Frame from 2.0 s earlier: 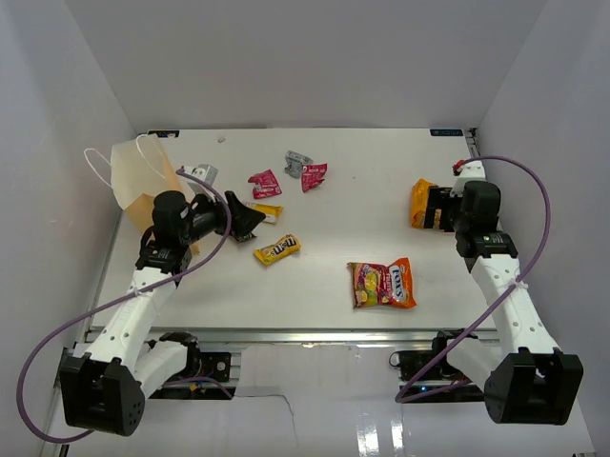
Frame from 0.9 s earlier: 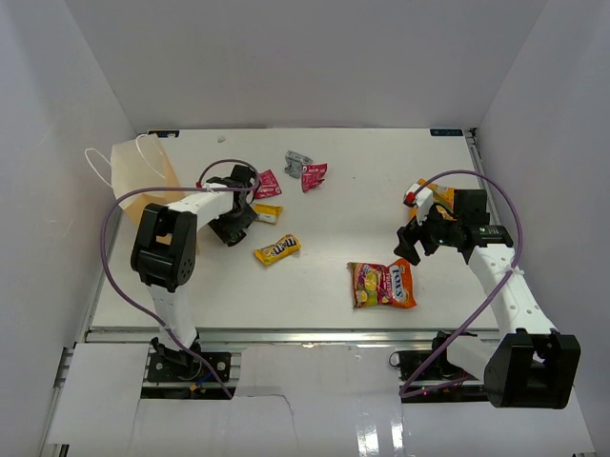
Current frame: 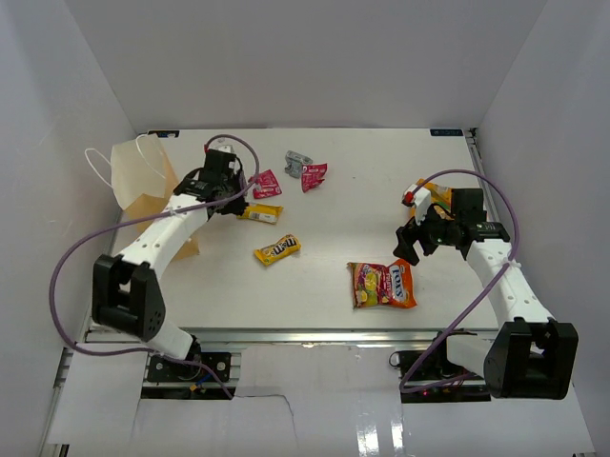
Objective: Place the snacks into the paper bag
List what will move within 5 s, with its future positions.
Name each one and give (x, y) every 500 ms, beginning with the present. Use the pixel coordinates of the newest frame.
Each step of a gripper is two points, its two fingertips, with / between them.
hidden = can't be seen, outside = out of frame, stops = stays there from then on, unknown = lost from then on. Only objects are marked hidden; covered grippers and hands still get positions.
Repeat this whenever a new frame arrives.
dark purple candy packet: (238, 188) (168, 114) (141, 117) (147, 159) hidden hidden hidden hidden hidden hidden hidden
colourful Fox's candy bag: (382, 284) (382, 284) (382, 284) (382, 284) (382, 284) (382, 284) (380, 283) (370, 261) (359, 247) (351, 248) (287, 197)
robot's left gripper: (238, 206)/(242, 206) (184, 124)/(188, 122) (122, 138)/(126, 135) (129, 166)/(132, 163) (125, 179)/(146, 161) (140, 144)/(172, 130) (274, 202)/(295, 199) (320, 232)/(339, 229) (342, 242)/(361, 242) (345, 245)/(351, 245) (281, 202)/(288, 201)
robot's right gripper: (394, 252)/(411, 232) (393, 252)/(411, 232) (393, 250)/(410, 230) (390, 251)/(407, 230) (385, 261)/(393, 236) (377, 287)/(375, 260) (377, 282)/(377, 275) (368, 257)/(368, 253) (357, 239)/(357, 236) (356, 242)/(357, 229) (373, 213)/(380, 191)

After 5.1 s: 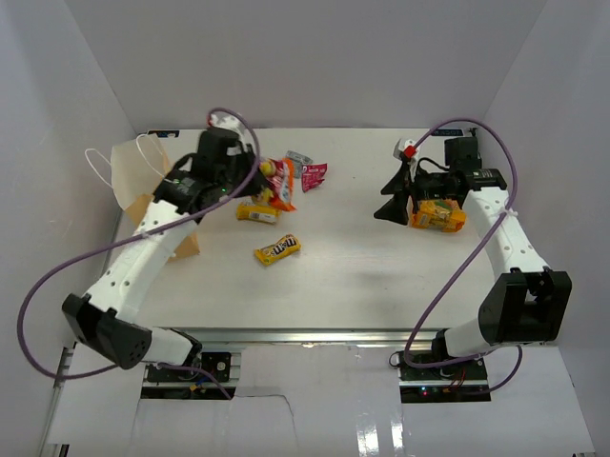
colourful Fox's candy bag: (270, 183) (146, 108) hidden (115, 157) (140, 188) hidden hidden hidden hidden hidden hidden
orange snack bag: (438, 206) (438, 206) (438, 206) (438, 206) (438, 206) (438, 206) (438, 208) (409, 214) (377, 218) (364, 218) (350, 228)
robot's left gripper: (259, 183)/(267, 182) (127, 116)/(135, 112) (77, 123)/(85, 117) (105, 154)/(112, 149) (104, 162)/(133, 141) (145, 129)/(175, 115) (275, 179)/(294, 171) (324, 208)/(342, 194) (340, 211)/(358, 195) (344, 207)/(351, 199) (343, 208)/(343, 208)
robot's right gripper: (373, 214)/(380, 193) (372, 222)/(378, 202) (373, 231)/(379, 212) (374, 232)/(380, 213) (380, 228)/(391, 211) (424, 219)/(445, 196) (434, 219)/(438, 211) (409, 218)/(410, 216) (379, 218)/(379, 216) (368, 218)/(369, 215) (361, 226)/(365, 207)

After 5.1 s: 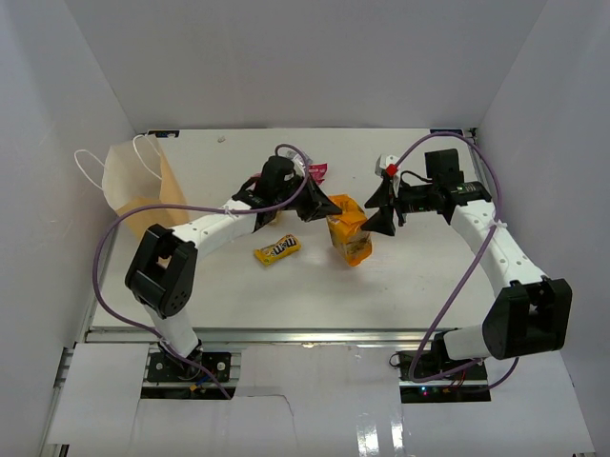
orange snack bag: (349, 229) (269, 182) (177, 108) (122, 84) (109, 98) (123, 127) (139, 158) (151, 186) hidden hidden (151, 186)
yellow M&M's packet: (277, 249) (277, 249) (277, 249) (277, 249) (277, 249) (277, 249) (277, 249) (277, 249) (277, 250) (278, 248) (301, 225)
robot's left gripper: (340, 211)/(340, 211) (259, 165)/(259, 165) (160, 92)/(160, 92) (101, 63)/(101, 63) (90, 81)/(90, 81) (110, 112)/(110, 112) (101, 128)/(122, 112) (123, 104)/(151, 88) (164, 172)/(190, 164) (179, 198)/(199, 184) (246, 219)/(260, 201)
robot's right gripper: (360, 226)/(364, 206) (360, 225)/(364, 203) (360, 225)/(364, 203) (360, 233)/(363, 213) (360, 235)/(363, 215) (360, 236)/(363, 215) (359, 236)/(362, 216) (335, 263)/(321, 232) (286, 261)/(276, 237) (280, 252)/(279, 248) (305, 224)/(305, 223)

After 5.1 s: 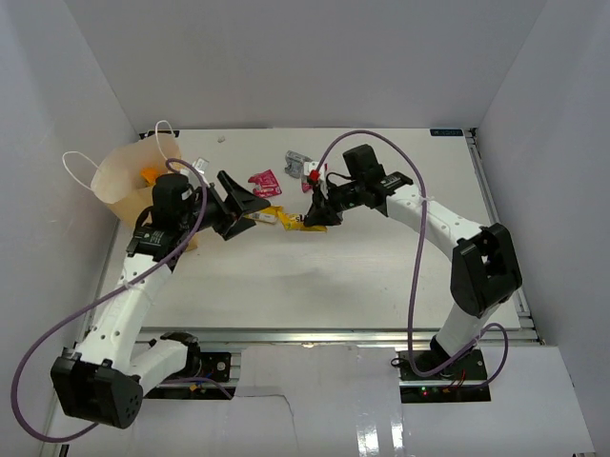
yellow M&M's packet: (303, 223) (293, 220) (291, 219) (240, 162) (147, 133) hidden hidden hidden hidden hidden hidden
yellow packet with barcode: (259, 212) hidden hidden (259, 212) (259, 212) (259, 212) (259, 212) (259, 212) (259, 212) (259, 213) (260, 198)
robot's left gripper: (255, 221)/(268, 202) (281, 226)/(294, 209) (286, 217)/(289, 212) (252, 172)/(258, 170) (104, 119)/(110, 113) (109, 146)/(129, 125) (228, 118)/(248, 109) (251, 203)/(269, 181) (253, 213)/(265, 190) (255, 223)/(265, 205) (258, 211)/(262, 206)
robot's right gripper: (303, 224)/(303, 222) (293, 218)/(293, 217) (291, 222)/(292, 213) (303, 213)/(306, 196) (310, 213)/(314, 196) (318, 207)/(323, 191) (328, 205)/(333, 190) (337, 209)/(346, 196) (343, 211)/(353, 198) stops

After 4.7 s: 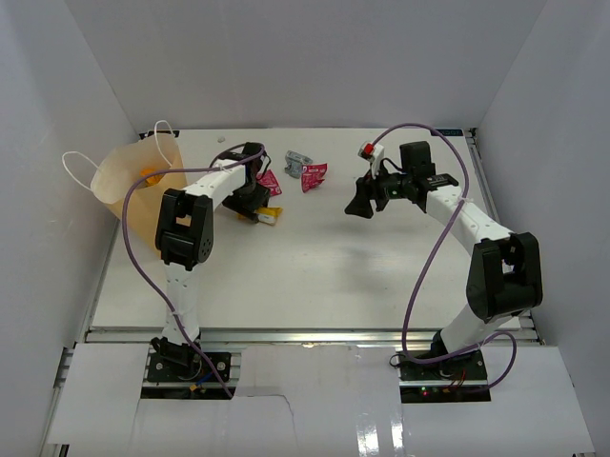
yellow packet with barcode: (259, 214) (261, 188) (191, 86) (162, 142) hidden hidden hidden hidden hidden hidden hidden
small red snack packet: (313, 176) (313, 176) (313, 176) (313, 176) (313, 176) (313, 176) (312, 177) (323, 191) (330, 204) (314, 196) (172, 114)
robot's left gripper: (256, 221)/(264, 207) (259, 196)/(264, 192) (204, 98)/(208, 94) (102, 115)/(106, 110) (118, 155)/(140, 131) (152, 143)/(175, 131) (247, 166)/(263, 158) (282, 197)/(300, 183) (317, 216)/(330, 205) (320, 206)/(322, 205) (178, 109)/(181, 107)
robot's right gripper: (345, 210)/(355, 198) (346, 211)/(356, 199) (346, 211)/(355, 199) (346, 211)/(355, 199) (334, 181)/(345, 174) (313, 180)/(329, 182) (313, 178)/(322, 181) (324, 192)/(324, 192) (334, 208)/(334, 208) (334, 209)/(336, 206) (341, 195)/(347, 187)

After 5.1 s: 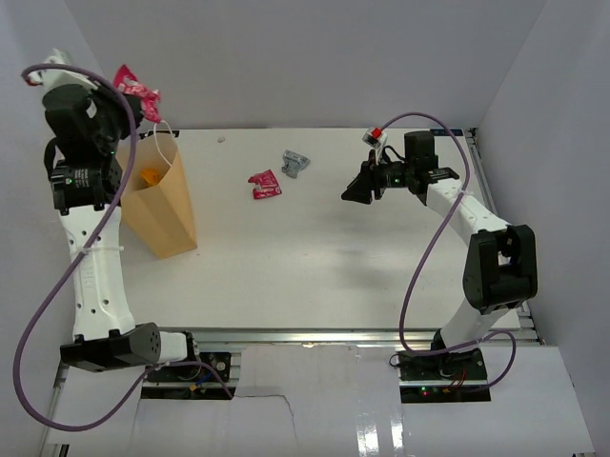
small red snack packet: (137, 94) (136, 162) hidden hidden hidden hidden (124, 203) stops
small silver snack packet: (295, 163) (295, 163) (295, 163) (295, 163) (294, 163) (292, 163) (301, 183) (316, 209) (320, 223) (316, 230) (296, 220)
robot's left gripper: (136, 100)/(139, 97) (119, 162)/(128, 150) (117, 152)/(140, 128) (163, 176)/(184, 165) (175, 187)/(193, 175) (187, 194)/(200, 181) (257, 204)/(273, 193) (283, 221)/(300, 203) (302, 234)/(317, 217) (308, 234)/(313, 229) (292, 224)/(294, 223)
robot's right gripper: (342, 196)/(347, 188) (341, 190)/(348, 182) (298, 196)/(310, 183) (289, 164)/(309, 157) (286, 164)/(304, 164) (292, 169)/(296, 169) (300, 183)/(303, 182) (326, 213)/(327, 212) (324, 227)/(325, 227) (319, 234)/(319, 233) (315, 236)/(319, 225)

